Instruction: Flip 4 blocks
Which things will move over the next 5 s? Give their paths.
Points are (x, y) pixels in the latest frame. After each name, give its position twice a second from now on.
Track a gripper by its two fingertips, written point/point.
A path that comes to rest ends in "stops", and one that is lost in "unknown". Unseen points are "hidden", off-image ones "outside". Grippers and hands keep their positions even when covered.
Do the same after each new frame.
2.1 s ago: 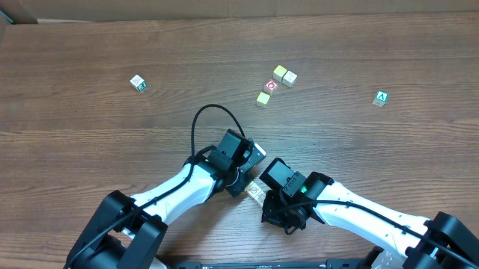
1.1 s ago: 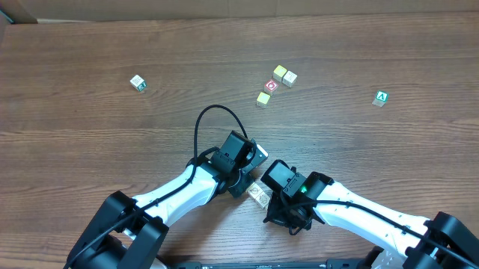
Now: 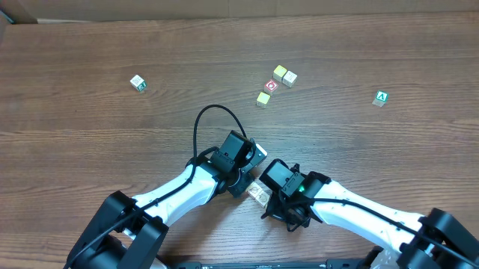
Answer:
robot's left gripper: (241, 175)/(241, 175) (240, 174)/(240, 174) (240, 171)/(240, 171) (241, 170)/(241, 170) (242, 169)/(242, 169) (245, 169)/(245, 169) (247, 168)/(247, 168) stops
robot's right gripper: (280, 214)/(280, 214) (277, 216)/(277, 216) (272, 219)/(272, 219) (270, 220)/(270, 220) (266, 222)/(266, 222) stops

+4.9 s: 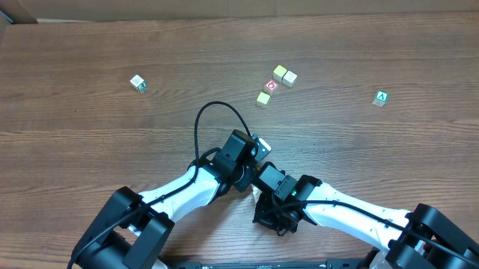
robot's left gripper: (248, 166)/(248, 166) (248, 166)/(248, 166) (229, 157)/(229, 157) (221, 158)/(221, 158) stops
robot's right gripper: (264, 223)/(264, 223) (263, 223)/(263, 223) (272, 221)/(272, 221) (276, 208)/(276, 208) (272, 208)/(272, 208) (284, 215)/(284, 215) (276, 227)/(276, 227) (269, 226)/(269, 226) (268, 223)/(268, 223) (270, 220)/(270, 220) (268, 218)/(268, 218)

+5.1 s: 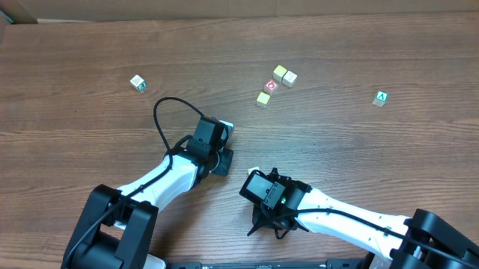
robot's left gripper: (220, 158)/(220, 158) (220, 158)/(220, 158) (221, 158)/(221, 158) (218, 162)/(218, 162) (192, 156)/(192, 156) (126, 218)/(128, 219) (69, 246)/(123, 268) (75, 257)/outside stops
robot's right gripper: (268, 218)/(268, 218) (269, 218)/(269, 218) (277, 207)/(277, 207) (286, 207)/(286, 207) (331, 205)/(331, 205) (326, 183)/(339, 184) (305, 178)/(353, 179) (305, 178)/(353, 179) (305, 178)/(353, 179) (330, 163)/(376, 171) (387, 141)/(418, 150)

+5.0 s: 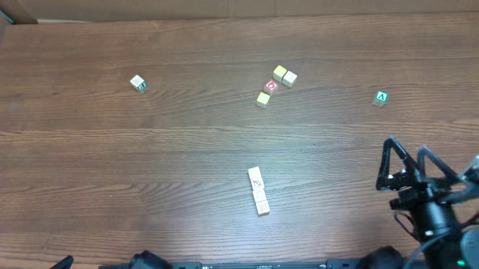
robot's left gripper: (76, 258)/outside (75, 258)/outside (75, 258)/outside (75, 258)/outside (75, 258)/outside (75, 258)/outside (73, 257)/outside (88, 182)/(142, 182) (128, 157)/(163, 153) (115, 168)/(142, 151) (126, 162)/(165, 156)
robot's right gripper: (387, 141)/(418, 150) (367, 145)/(397, 146) (351, 151)/(386, 150) (348, 153)/(388, 148) stops

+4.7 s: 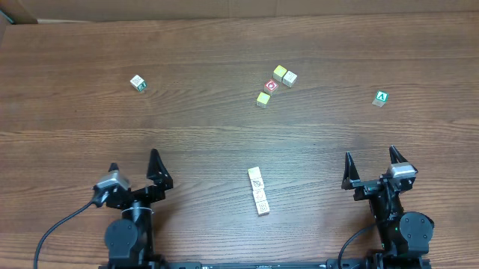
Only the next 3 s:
robot's left gripper: (117, 165)/(151, 152) (128, 160)/(168, 157) stops

